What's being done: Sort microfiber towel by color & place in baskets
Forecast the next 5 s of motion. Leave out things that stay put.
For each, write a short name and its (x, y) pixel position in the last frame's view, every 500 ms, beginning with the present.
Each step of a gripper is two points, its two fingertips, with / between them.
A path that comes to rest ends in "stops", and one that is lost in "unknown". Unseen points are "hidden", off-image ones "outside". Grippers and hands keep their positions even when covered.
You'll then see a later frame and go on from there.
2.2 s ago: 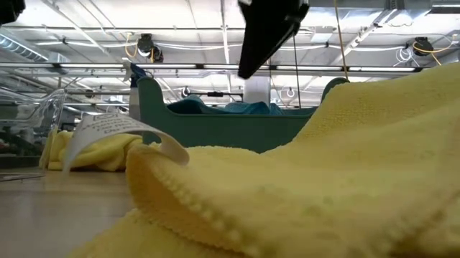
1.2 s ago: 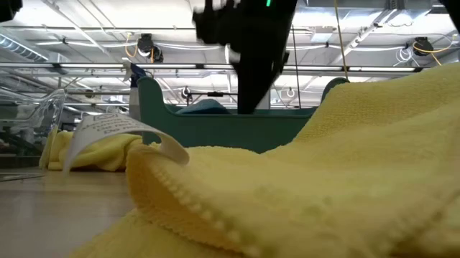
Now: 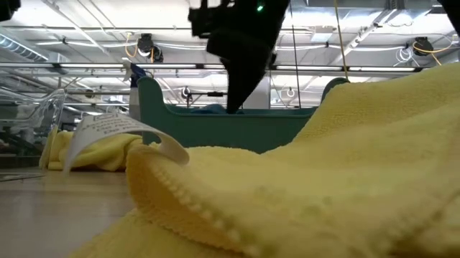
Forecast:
crumpled yellow towel: (95, 151) (95, 151) (95, 151) (95, 151) (95, 151) (94, 152) (93, 152) (93, 143) (98, 75) (105, 13) (144, 1)
robot's left gripper: outside outside outside (105, 34)/(90, 26) (116, 98)/(110, 96) (114, 133)/(104, 138) (113, 153)/(108, 157) (117, 138)/(117, 138) (104, 58)/(104, 57) outside outside
robot's right gripper: (228, 116)/(228, 116) (217, 125)/(218, 124) (268, 56)/(270, 56) outside/(280, 6) outside outside outside outside outside outside outside

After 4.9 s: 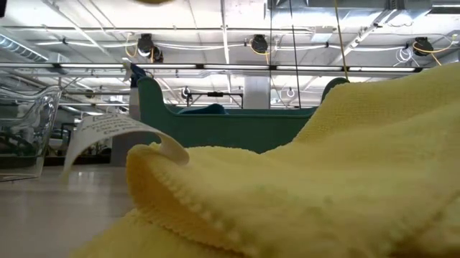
crumpled yellow towel: (149, 1) (122, 3) (122, 1) (134, 0) hidden hidden hidden hidden hidden hidden hidden

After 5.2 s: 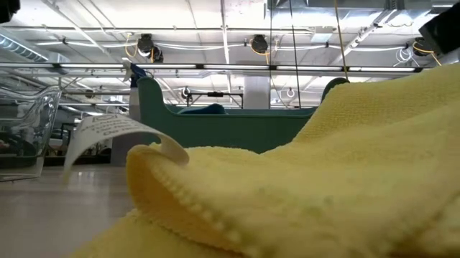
yellow towel with white tag: (316, 185) (316, 185) (316, 185) (316, 185) (316, 185) (316, 185) (314, 179) (307, 164) (302, 152) hidden hidden
robot's right gripper: outside outside outside outside outside outside (455, 162)/(405, 166) (441, 232)/(421, 222) (335, 31)/(334, 33) outside outside

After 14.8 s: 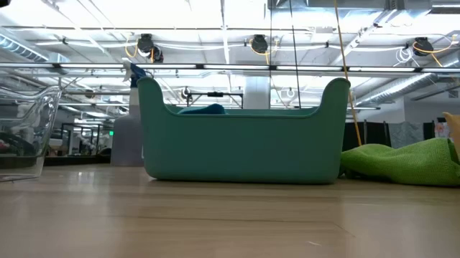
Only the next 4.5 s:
robot's right gripper: outside outside outside outside outside (443, 70)/(443, 70) (378, 83)/(375, 82) (410, 125)/(406, 116) (418, 179)/(414, 167) (419, 188)/(418, 187)

